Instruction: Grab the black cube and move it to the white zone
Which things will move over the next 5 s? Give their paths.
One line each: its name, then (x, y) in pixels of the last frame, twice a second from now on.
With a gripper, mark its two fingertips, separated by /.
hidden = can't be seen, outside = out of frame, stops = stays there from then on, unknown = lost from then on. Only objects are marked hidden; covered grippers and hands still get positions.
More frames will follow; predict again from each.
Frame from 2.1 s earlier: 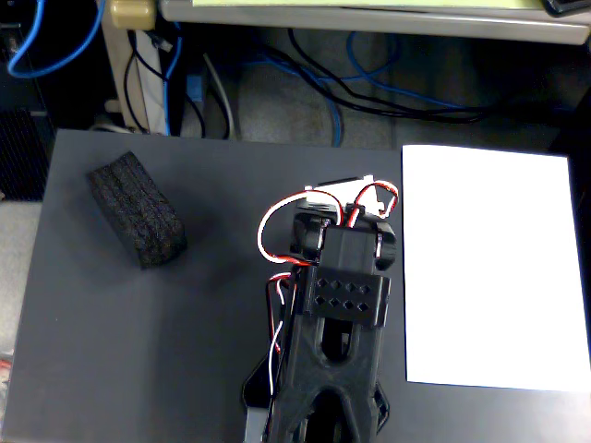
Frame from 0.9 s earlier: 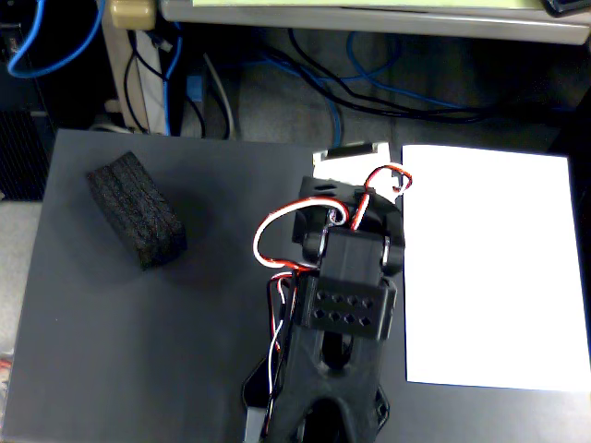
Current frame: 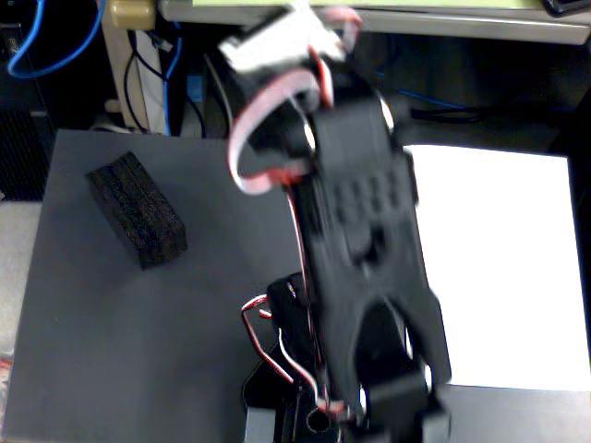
black foam block: (138, 209) (138, 209) (138, 209) (138, 209) (138, 209) (138, 209) (138, 209) (138, 209) (139, 209) (148, 206) (141, 178)
white robot gripper: (279, 77)/(276, 61) (195, 117)/(204, 105) (155, 190)/(174, 183) (137, 191)/(156, 180) (118, 209)/(152, 183) (97, 238)/(158, 189) (89, 242)/(166, 184) (92, 227)/(170, 177) (95, 243)/(170, 192) (118, 243)/(176, 202) (115, 209)/(164, 177)

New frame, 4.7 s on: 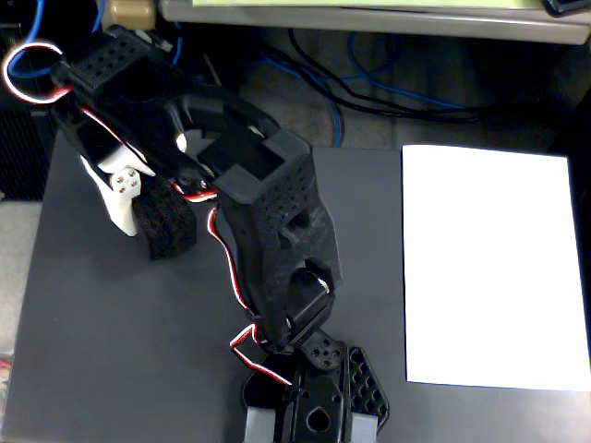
black foam block: (156, 203) (130, 161) (124, 104) (242, 117) (390, 147) (501, 186) (507, 200) (488, 204) (492, 216) (498, 224) (498, 224)
white robot gripper: (132, 234)/(177, 201) (103, 192)/(155, 161) (91, 114)/(157, 103) (221, 134)/(278, 117) (387, 177)/(428, 150) (501, 226)/(525, 185) (490, 244)/(522, 198) (474, 251)/(513, 196) (433, 182)/(457, 143) (374, 92)/(380, 68) (339, 75)/(338, 55)

